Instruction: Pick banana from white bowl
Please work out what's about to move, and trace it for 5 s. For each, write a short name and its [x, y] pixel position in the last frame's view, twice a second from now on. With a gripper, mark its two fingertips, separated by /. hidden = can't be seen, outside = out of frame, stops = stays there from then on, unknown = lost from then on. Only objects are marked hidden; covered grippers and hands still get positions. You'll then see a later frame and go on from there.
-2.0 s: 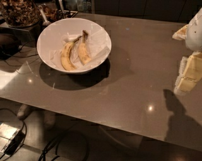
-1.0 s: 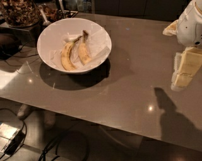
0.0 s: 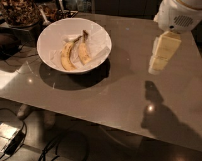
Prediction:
robot gripper: [153, 73]/[155, 20] [145, 62]/[152, 12] [133, 58]/[144, 10] [121, 60]/[134, 13] [112, 64]/[126, 19] [105, 63]/[119, 19] [85, 53]/[102, 19] [82, 51]/[100, 18] [75, 49]/[97, 19] [76, 50]/[96, 27] [76, 52]/[95, 34]

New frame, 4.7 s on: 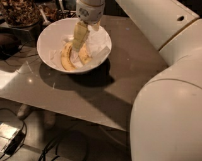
robot gripper: [76, 51]/[96, 30] [76, 53]/[94, 36] [75, 55]/[92, 40] [74, 57]/[92, 43] [75, 59]/[93, 47] [78, 62]/[95, 50] [80, 63]/[93, 54] [81, 64]/[91, 57] [82, 64]/[90, 57] stops

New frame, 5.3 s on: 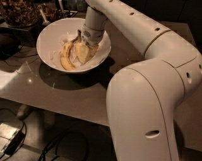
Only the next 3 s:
yellow banana: [82, 51] [83, 50] [83, 49] [83, 47] [85, 44] [90, 44] [97, 46]
robot gripper: [83, 63]/[89, 58] [85, 60]/[90, 54] [86, 58]/[90, 52] [87, 56]/[91, 50] [90, 54]/[92, 47] [95, 54]/[96, 46] [102, 58]/[101, 48]

